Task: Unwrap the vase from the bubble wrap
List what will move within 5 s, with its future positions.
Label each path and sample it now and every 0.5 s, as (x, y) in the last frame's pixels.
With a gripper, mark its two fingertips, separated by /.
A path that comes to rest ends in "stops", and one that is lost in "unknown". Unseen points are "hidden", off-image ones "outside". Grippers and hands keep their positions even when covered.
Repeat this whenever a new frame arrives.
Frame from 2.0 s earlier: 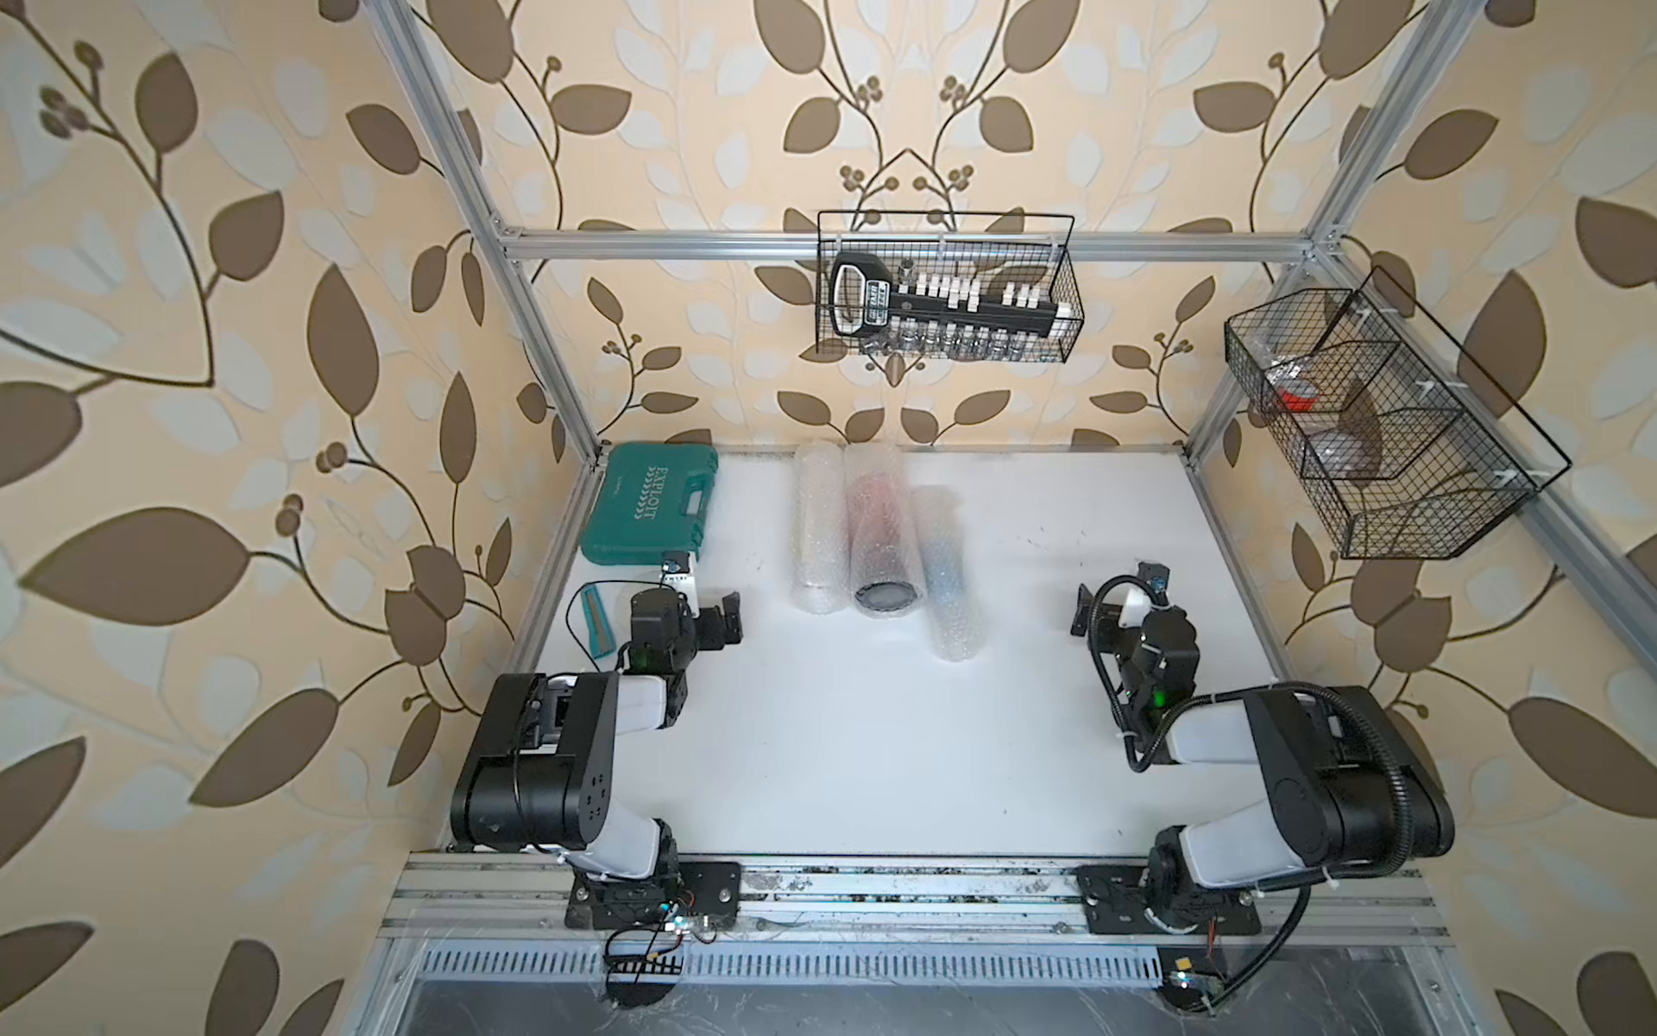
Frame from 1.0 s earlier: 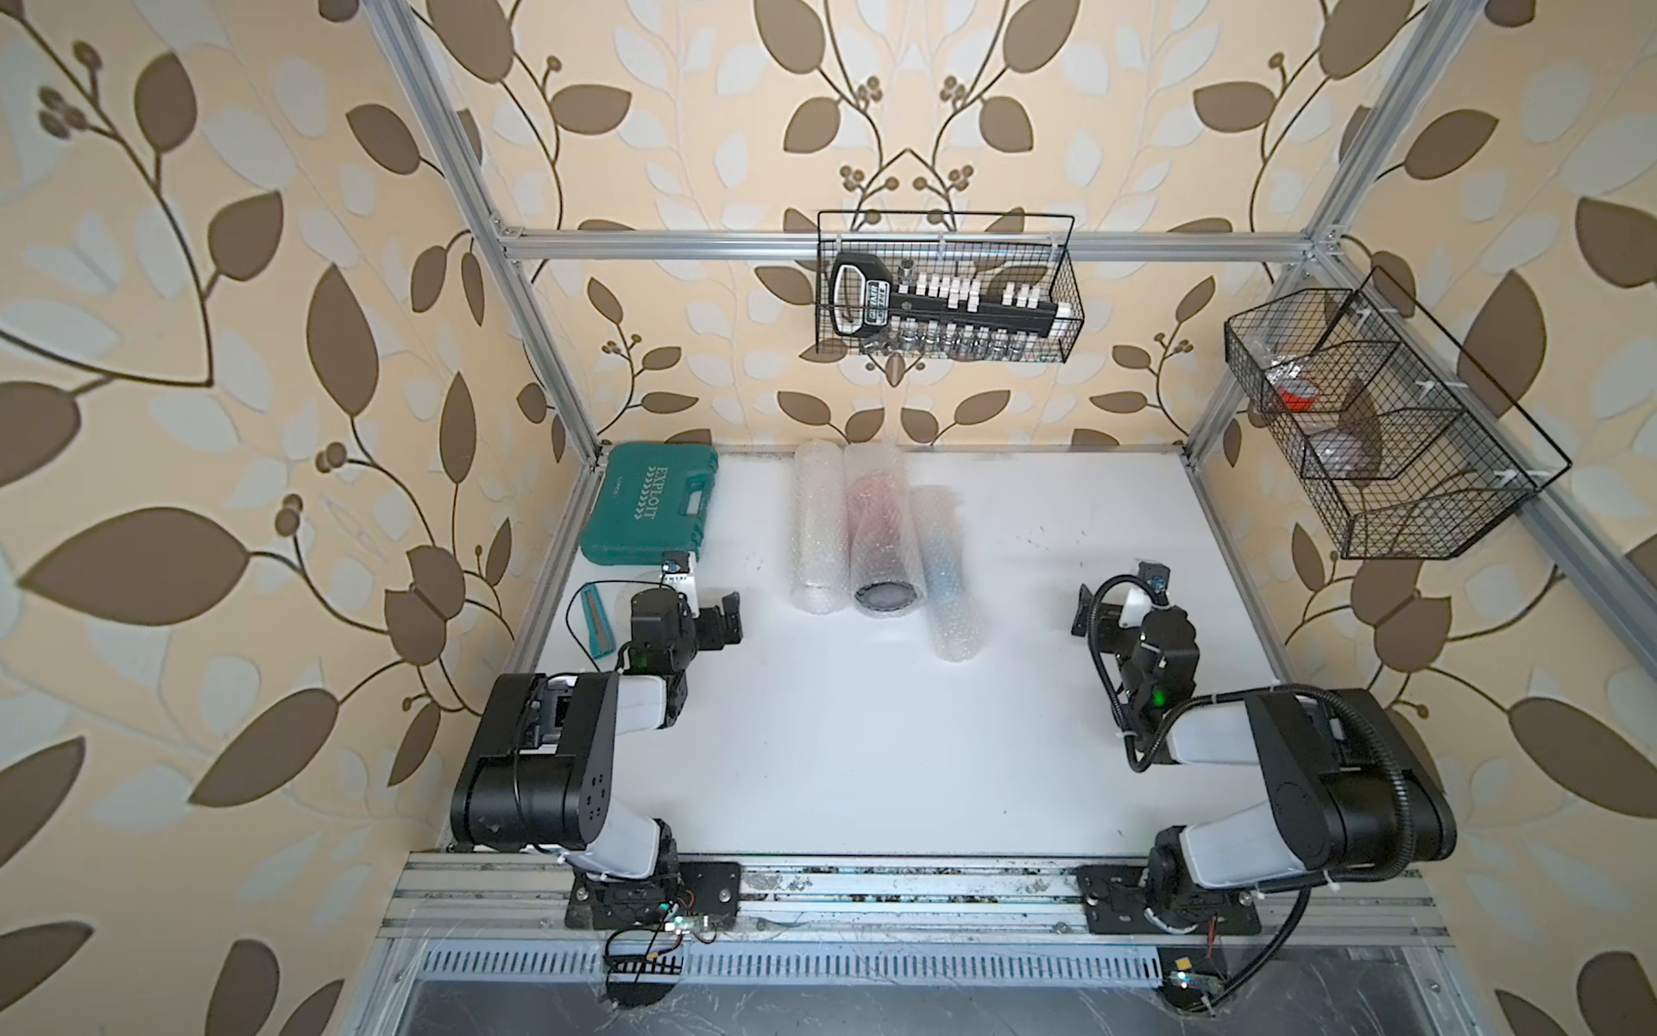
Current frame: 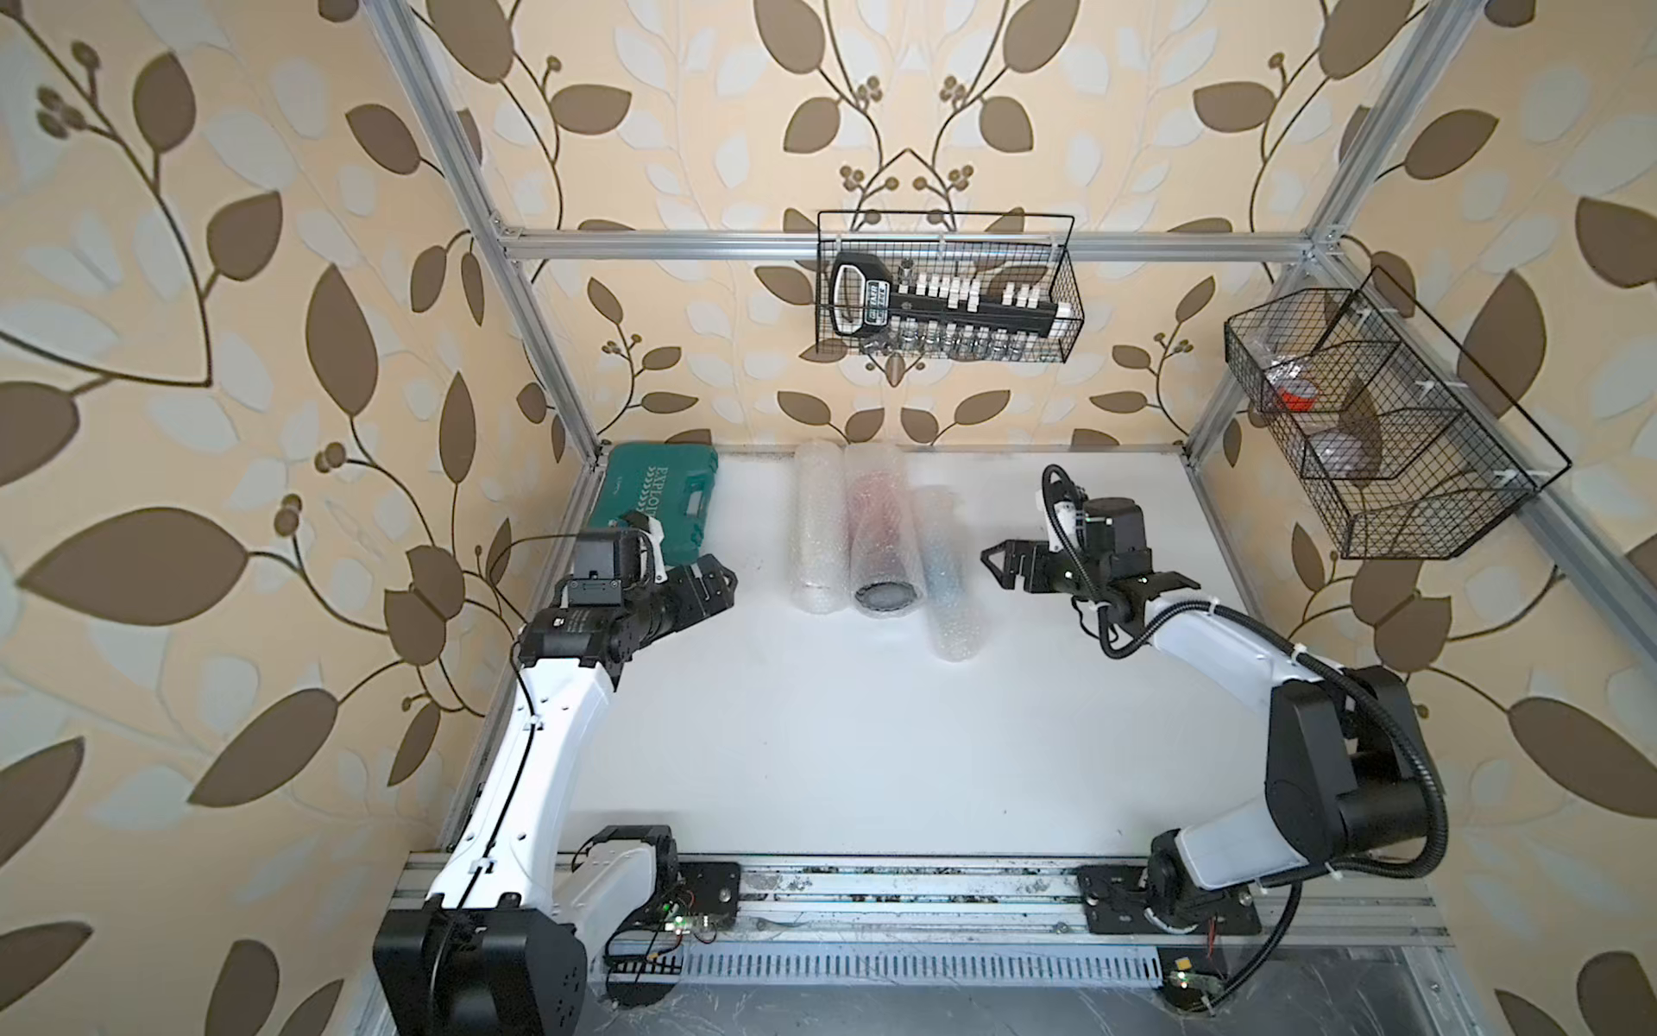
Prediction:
blue vase: (945, 575) (945, 575) (948, 575) (966, 614) (963, 658) (945, 705) stops
clear bubble wrap sheet: (945, 572) (945, 572) (948, 572) (964, 606) (961, 643) (944, 683) stops
robot's left gripper: (676, 608)/(735, 580) (707, 635)/(762, 614) (710, 635)/(765, 615) (722, 639)/(774, 619) (780, 681)/(831, 664) (834, 702)/(888, 687) (873, 691)/(924, 677) (899, 678)/(949, 663) (911, 686)/(959, 672) stops
robot's right gripper: (983, 556)/(1029, 556) (936, 557)/(969, 559) (927, 560)/(960, 564) (946, 580)/(971, 584) (942, 651)/(968, 656) (925, 681)/(956, 688) (947, 679)/(978, 684) (973, 685)/(993, 689) (968, 681)/(988, 685) stops

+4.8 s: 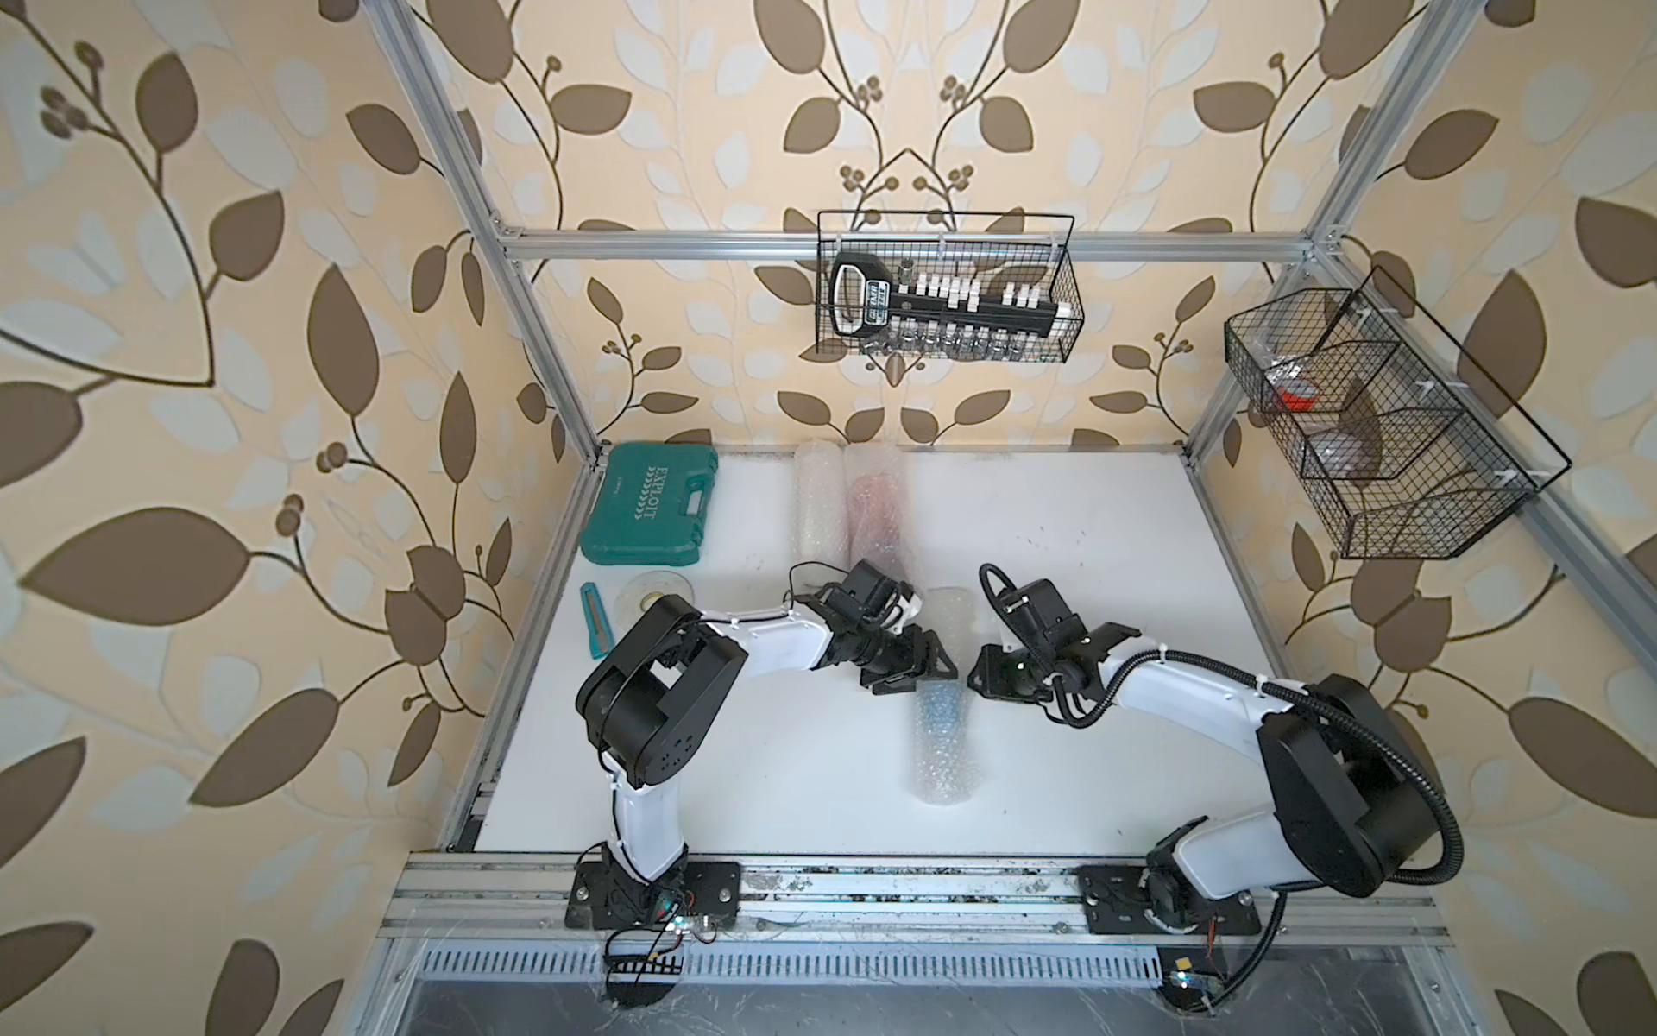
robot's right gripper: (969, 683)/(985, 685) (961, 676)/(974, 675) (961, 681)/(978, 680) (963, 681)/(983, 679) (960, 688)/(976, 685) (964, 701)/(977, 699) (965, 673)/(981, 674) (964, 666)/(976, 667) (967, 651)/(973, 652) stops

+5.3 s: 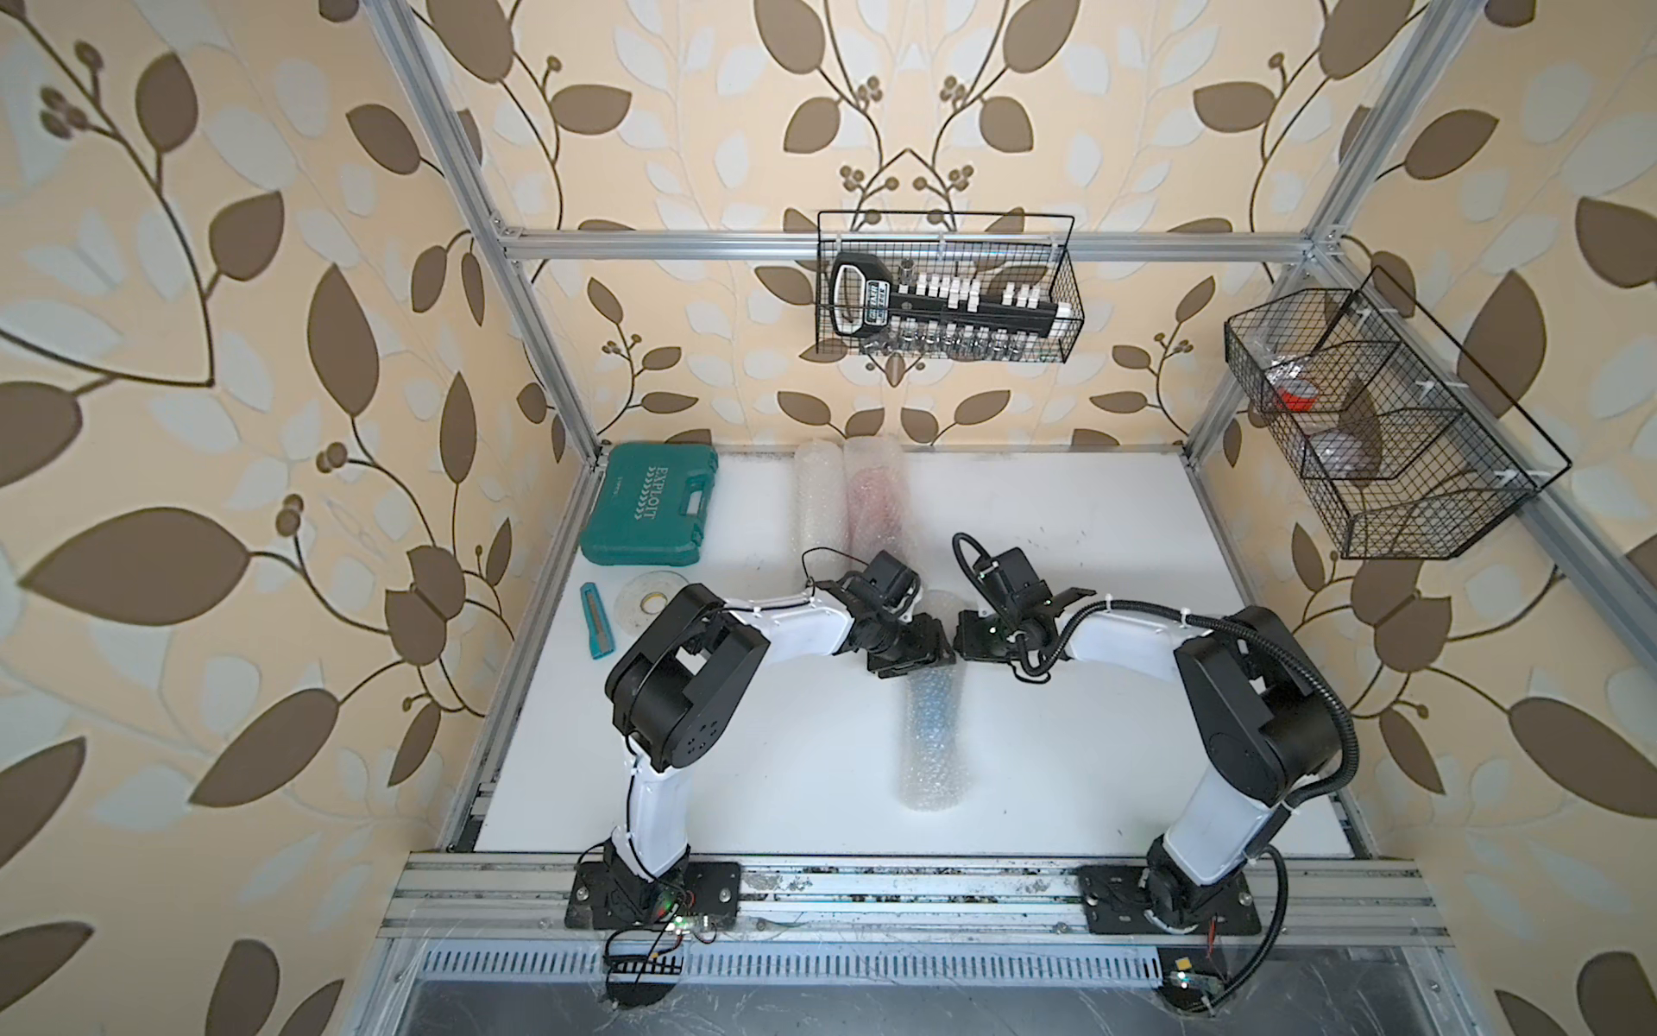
robot's left gripper: (919, 667)/(954, 658) (921, 666)/(942, 659) (918, 667)/(937, 660) (917, 668)/(937, 661) (916, 668)/(936, 661) (916, 668)/(936, 661) (916, 669)/(936, 662) (918, 672)/(938, 666) (903, 682)/(953, 669) (918, 709)/(963, 697) (926, 708)/(954, 701)
robot's right gripper: (954, 645)/(966, 646) (960, 644)/(964, 644) (961, 634)/(967, 635) (952, 668)/(965, 669) (956, 695)/(969, 693) (951, 712)/(964, 710) (948, 718)/(954, 716) (959, 734)/(960, 734) (969, 722)/(969, 722) stops

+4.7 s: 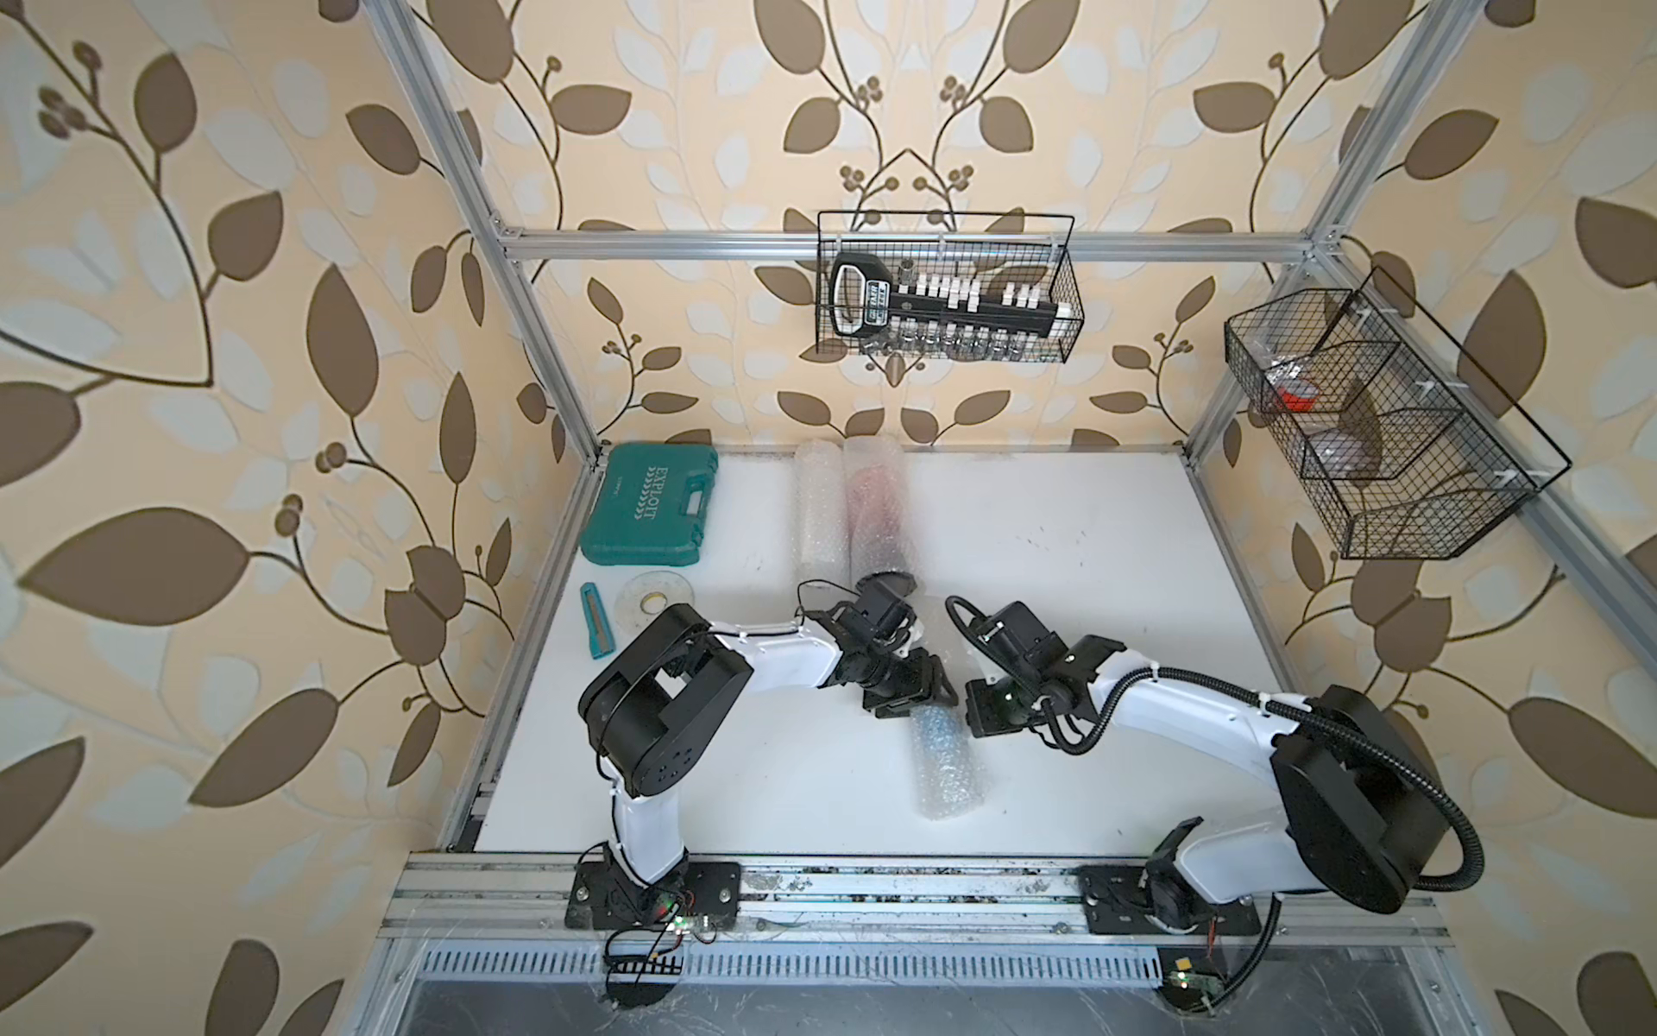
robot's right gripper: (968, 721)/(969, 721) (976, 730)/(977, 730) (982, 725)/(983, 725) (1001, 726)/(1010, 726) (954, 718)/(976, 720) (938, 725)/(959, 728) (938, 736)/(955, 738) (936, 744)/(952, 745) (935, 736)/(952, 739) (933, 735)/(934, 735) (932, 744)/(932, 744)

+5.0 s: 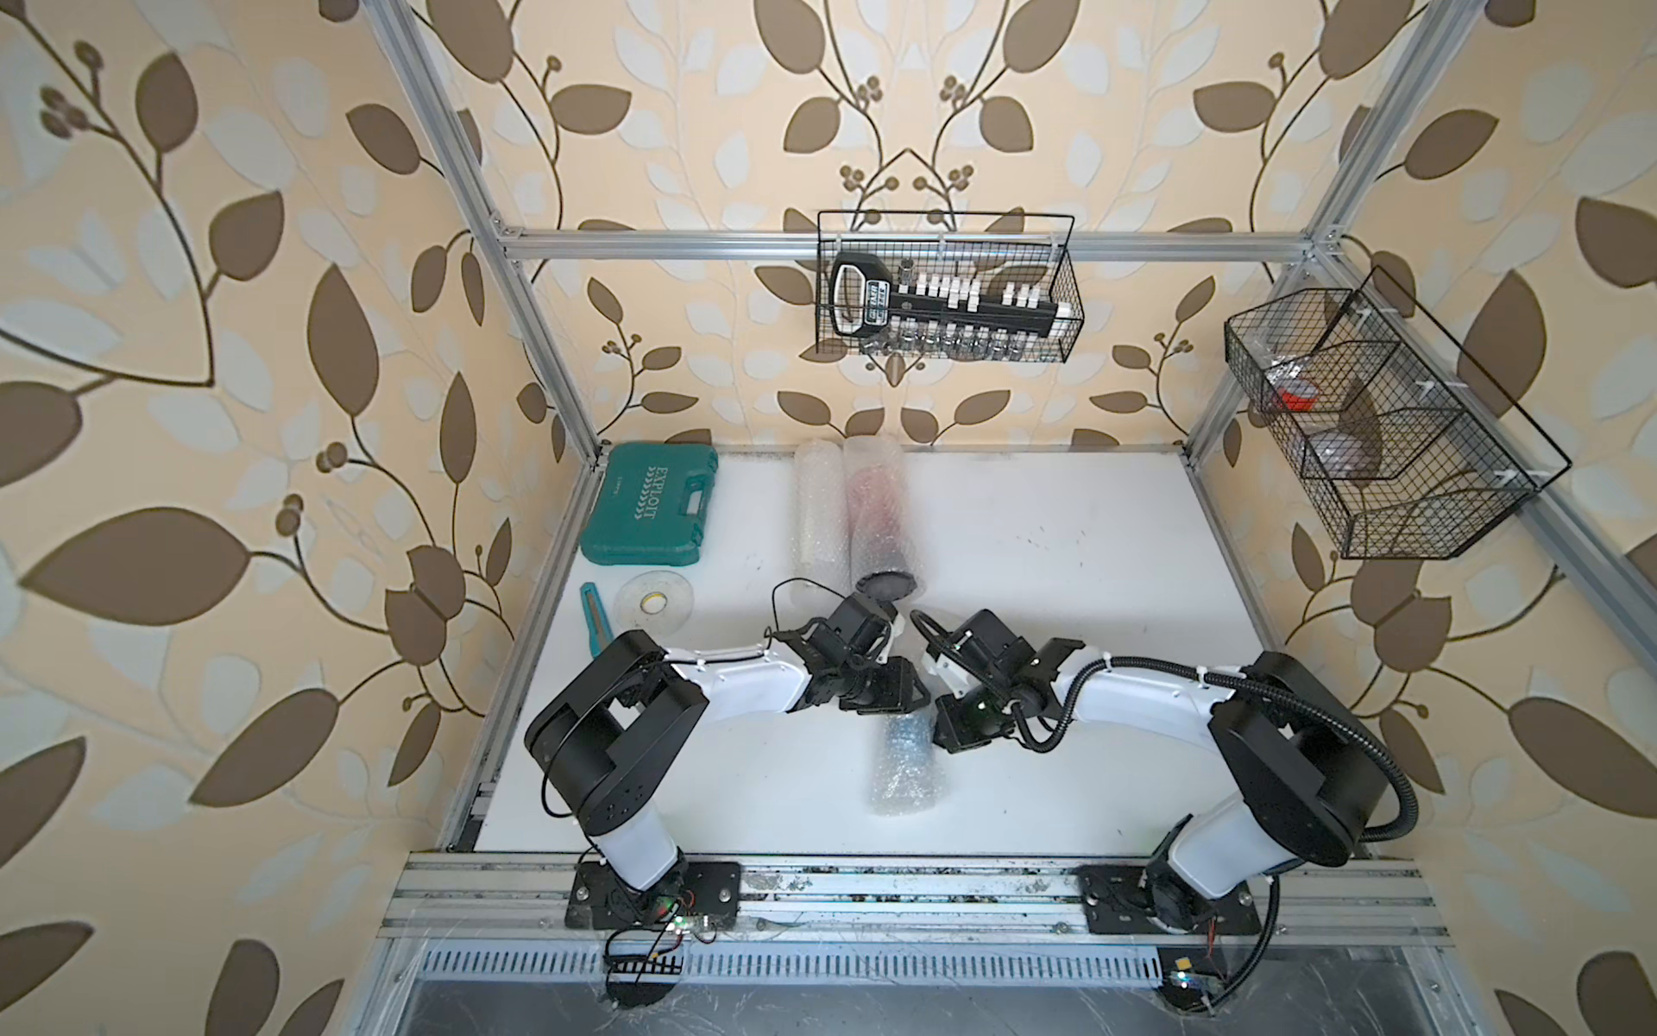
blue vase: (906, 723) (900, 726) (893, 729) (891, 732) (891, 733) (890, 733) (889, 731) (891, 724) (872, 717) (868, 713) (860, 711)
robot's left gripper: (903, 701)/(927, 700) (899, 704)/(921, 702) (890, 706)/(909, 703) (878, 709)/(893, 705) (877, 709)/(892, 704) (876, 709)/(891, 704) (860, 718)/(890, 710) (861, 708)/(898, 700) (857, 721)/(896, 712) (845, 724)/(887, 717) (828, 723)/(879, 714)
robot's right gripper: (932, 744)/(932, 744) (926, 752)/(926, 751) (920, 766)/(921, 766) (914, 733)/(933, 727) (916, 724)/(937, 722) (912, 720)/(928, 720) (919, 722)/(919, 722) (923, 702)/(924, 702) (918, 682)/(918, 682) (920, 661)/(921, 661) (933, 652)/(934, 652)

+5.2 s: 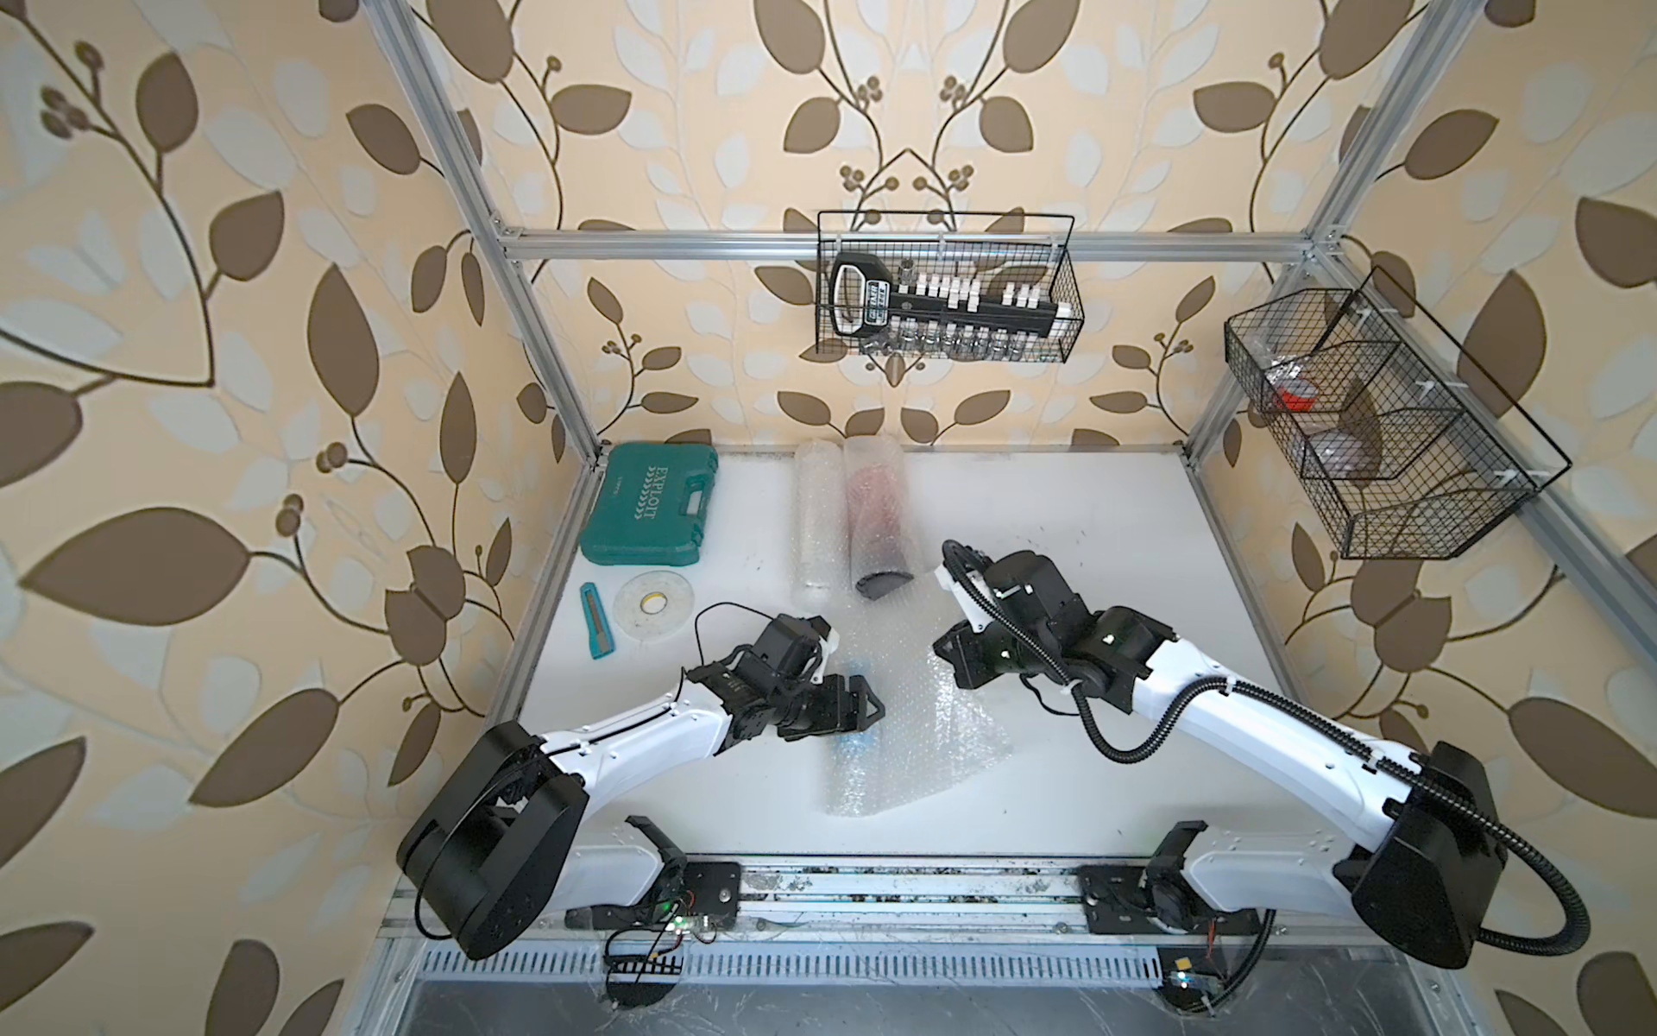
blue vase: (852, 710) (848, 707) (843, 704) (833, 702) (833, 702) (834, 702) (831, 702) (831, 702) (832, 700) (842, 681) (867, 637)
robot's left gripper: (834, 719)/(882, 711) (823, 723)/(876, 713) (815, 721)/(868, 712) (786, 715)/(845, 707) (803, 678)/(860, 676) (821, 695)/(878, 691) (805, 708)/(863, 708) (808, 712)/(857, 715) (814, 713)/(853, 717) (826, 687)/(864, 694) (863, 652)/(895, 669)
robot's right gripper: (936, 648)/(937, 648) (949, 633)/(950, 632) (966, 628)/(967, 627) (974, 626)/(975, 625) (977, 636)/(978, 636) (976, 639)/(977, 639) (974, 645)/(975, 644) (976, 648)/(977, 648) (980, 650)/(1011, 642) (1007, 650)/(1042, 649) (956, 630)/(983, 625)

